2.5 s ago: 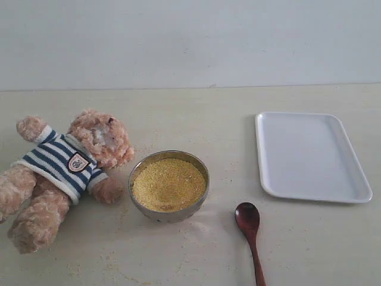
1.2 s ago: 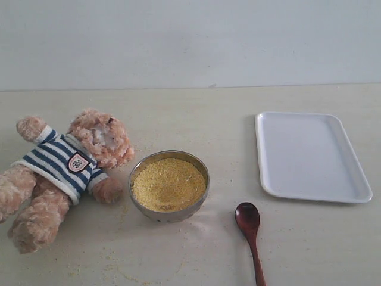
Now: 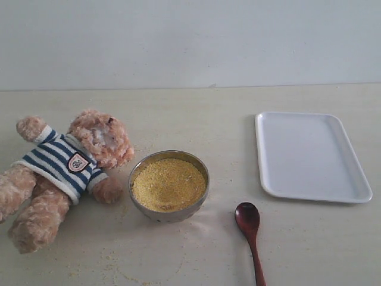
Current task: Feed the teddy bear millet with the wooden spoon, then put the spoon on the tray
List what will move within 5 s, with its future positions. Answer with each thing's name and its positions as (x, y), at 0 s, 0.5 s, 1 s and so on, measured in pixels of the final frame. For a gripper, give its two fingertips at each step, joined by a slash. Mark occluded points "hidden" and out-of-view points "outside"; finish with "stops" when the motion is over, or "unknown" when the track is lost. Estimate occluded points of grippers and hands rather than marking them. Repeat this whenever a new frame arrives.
teddy bear in striped sweater: (62, 173) (63, 173) (64, 172) (65, 155) (49, 111) (49, 128) (49, 138) (48, 148) (47, 151) (46, 153) (43, 154)
robot's left gripper: outside (3, 140)/(47, 137) (43, 167)/(76, 160) (68, 175)/(79, 170) (31, 98)/(42, 89) (42, 143)/(52, 134) (42, 144)/(52, 133) (42, 145)/(53, 135) (43, 154)/(54, 147) (42, 154)/(53, 146) (32, 158)/(46, 151)
robot's right gripper: outside outside outside outside outside outside outside outside outside (364, 191)/(365, 191) (299, 241)/(300, 240)

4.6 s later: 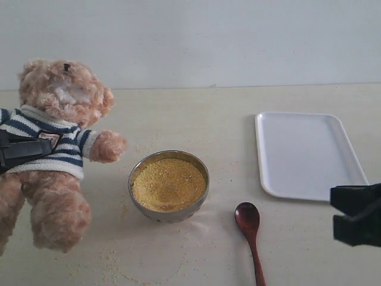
robot's left gripper: (41, 154)/(52, 147) (32, 158)/(46, 151) stops
robot's right gripper: (341, 194)/(342, 194) (297, 252)/(302, 249) outside/(285, 260) (246, 272)/(279, 240) outside/(285, 265) outside/(287, 266) (258, 275)/(296, 254) (260, 271)/(298, 251) outside/(294, 270) outside/(292, 271) outside/(293, 271)

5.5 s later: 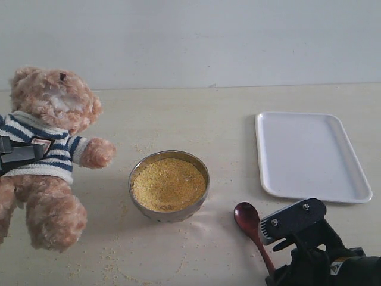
teddy bear in striped sweater: (39, 157) (39, 156) (39, 155) (39, 153) (38, 149) (42, 159) stops
dark red wooden spoon: (257, 240) (254, 240) (250, 226) (224, 122) hidden hidden hidden hidden hidden hidden hidden
robot's left gripper: (30, 159)/(44, 152) (31, 158)/(45, 151) (31, 158)/(45, 151) (31, 157)/(45, 150) (29, 151)/(42, 143) (35, 163)/(48, 154) stops
robot's right gripper: outside/(287, 277) outside/(283, 283) (270, 280)/(280, 275) (236, 198)/(246, 191) (359, 16)/(371, 7) outside outside outside outside outside outside

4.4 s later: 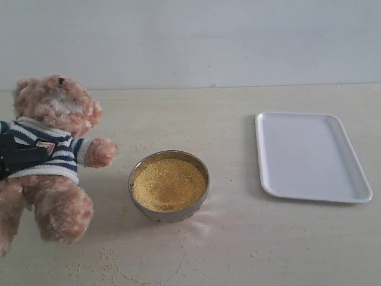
robot's right gripper: outside outside outside outside outside outside outside outside (303, 59)/(304, 47) outside outside

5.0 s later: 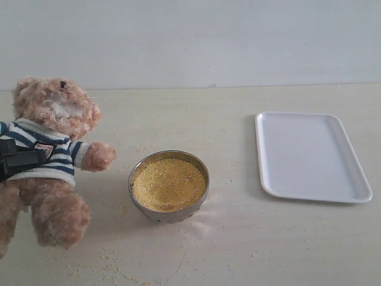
dark red wooden spoon: hidden hidden (290, 62) (205, 103) (193, 88) (202, 84) (216, 83) (221, 83) (216, 103) (224, 104) (217, 84)
robot's right gripper: outside (380, 16)/outside (330, 77)/(333, 64) (249, 113)/(249, 100) (222, 121)/(225, 111) (229, 103)/(239, 104) (227, 108)/(236, 108) (225, 111)/(235, 110) (226, 128)/(234, 123) (254, 124)/(259, 115) (263, 102)/(268, 93)

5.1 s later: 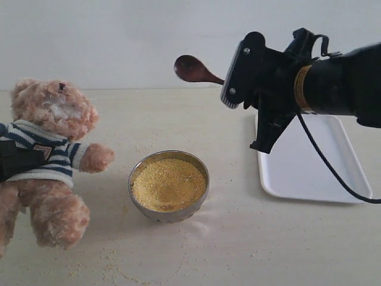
dark red wooden spoon: (215, 79) (214, 109) (197, 90) (193, 79) (192, 89) (191, 127) (187, 155) (183, 170) (179, 172) (177, 176) (174, 169)
robot's right gripper: (251, 100)/(255, 90) (253, 102)/(249, 92) (233, 103)/(233, 92) (229, 99)/(233, 89) (222, 86)/(224, 74) (222, 113)/(217, 104) (220, 145)/(215, 135) (222, 161)/(217, 152) (219, 168)/(215, 158) (217, 179)/(214, 168) (216, 173)/(215, 162)

